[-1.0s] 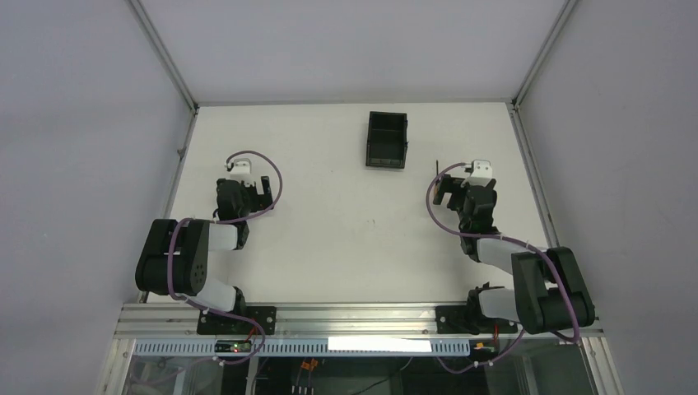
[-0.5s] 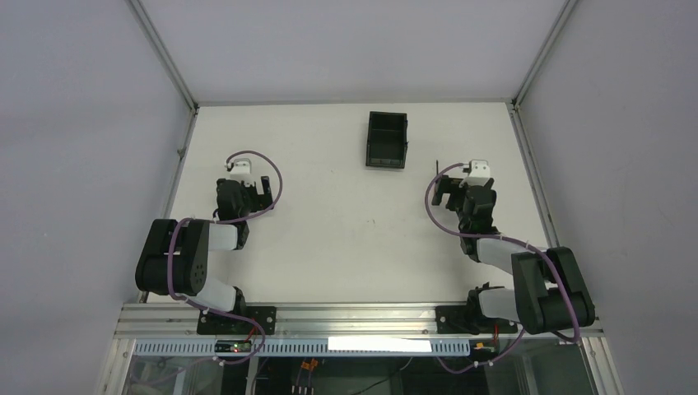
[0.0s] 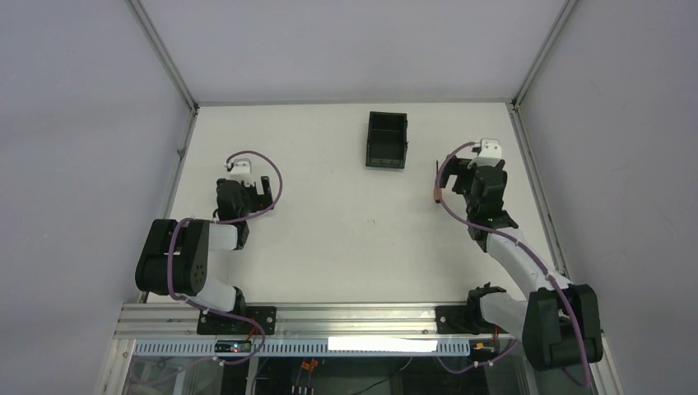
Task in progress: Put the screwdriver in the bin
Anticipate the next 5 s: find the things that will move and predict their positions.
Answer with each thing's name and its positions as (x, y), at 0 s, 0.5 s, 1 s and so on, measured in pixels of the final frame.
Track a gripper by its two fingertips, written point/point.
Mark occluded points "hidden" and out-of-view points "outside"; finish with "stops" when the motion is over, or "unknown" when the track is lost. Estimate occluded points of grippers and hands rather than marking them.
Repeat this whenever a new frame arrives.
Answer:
orange-handled screwdriver: (437, 183) (437, 183) (437, 183) (437, 183) (437, 183) (437, 183) (441, 183) (449, 155) (457, 123) (439, 120) (409, 120)
right gripper: (442, 187)/(456, 192) (450, 153)/(467, 158) (450, 141)/(468, 144) (438, 151)/(454, 152) (430, 172)/(445, 172) (433, 186)/(445, 188) (438, 188)/(446, 189) (445, 158)/(453, 160) (453, 126)/(462, 128) (435, 124)/(444, 125) (406, 125)/(415, 124)

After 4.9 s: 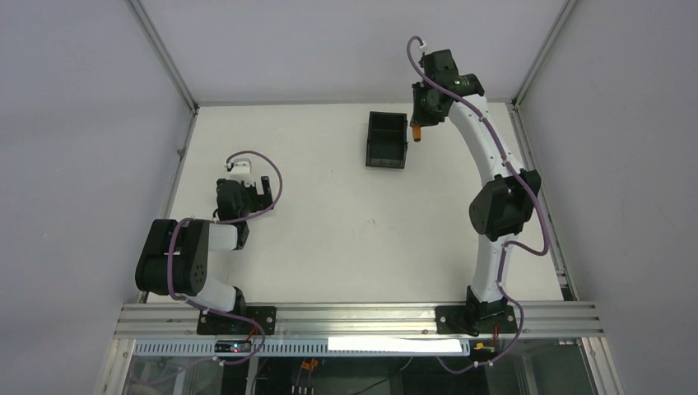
orange-handled screwdriver: (416, 120) (394, 120) (386, 128) (385, 141) (386, 147) stops
right gripper: (412, 124)/(421, 124) (392, 125)/(400, 124) (385, 134)/(393, 132) (382, 146)/(393, 144) (381, 143)/(394, 142) (381, 118)/(397, 117) (407, 102)/(425, 102) (454, 100)/(472, 103) (472, 104)/(490, 108) (479, 106)/(497, 110) (479, 107)/(497, 111)

